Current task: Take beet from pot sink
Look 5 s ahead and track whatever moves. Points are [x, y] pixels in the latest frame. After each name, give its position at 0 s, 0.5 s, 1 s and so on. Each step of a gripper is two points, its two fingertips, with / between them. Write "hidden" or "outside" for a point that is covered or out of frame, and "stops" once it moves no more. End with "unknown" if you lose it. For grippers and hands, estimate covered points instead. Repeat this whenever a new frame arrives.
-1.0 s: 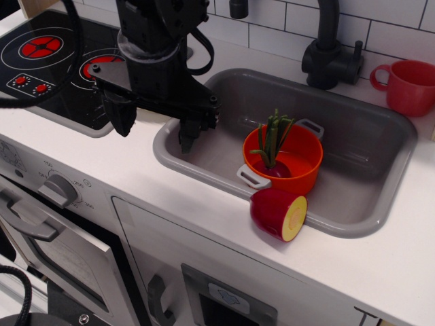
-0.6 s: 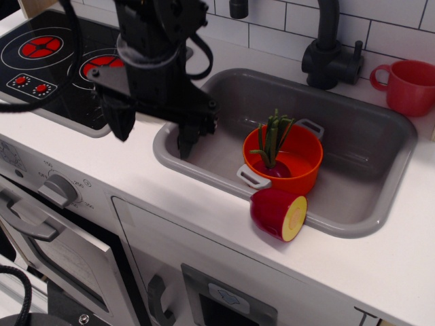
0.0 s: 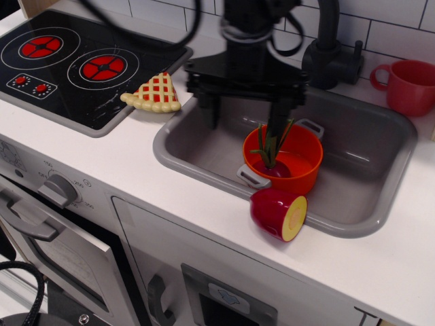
purple beet with green stalks: [272, 158] [272, 158] [272, 158] [273, 153] [279, 129] [256, 103] [253, 104] [251, 106] [257, 120] [256, 125] [253, 124]
black robot gripper: [212, 128]/[275, 137] [236, 131]/[292, 137] [262, 141]/[292, 143] [268, 135]/[281, 135] [271, 103]/[285, 102] [246, 76]/[259, 73] [248, 80]/[260, 77] [249, 84]/[260, 81] [265, 99]/[276, 95] [256, 97]/[283, 92] [239, 81]/[285, 72]

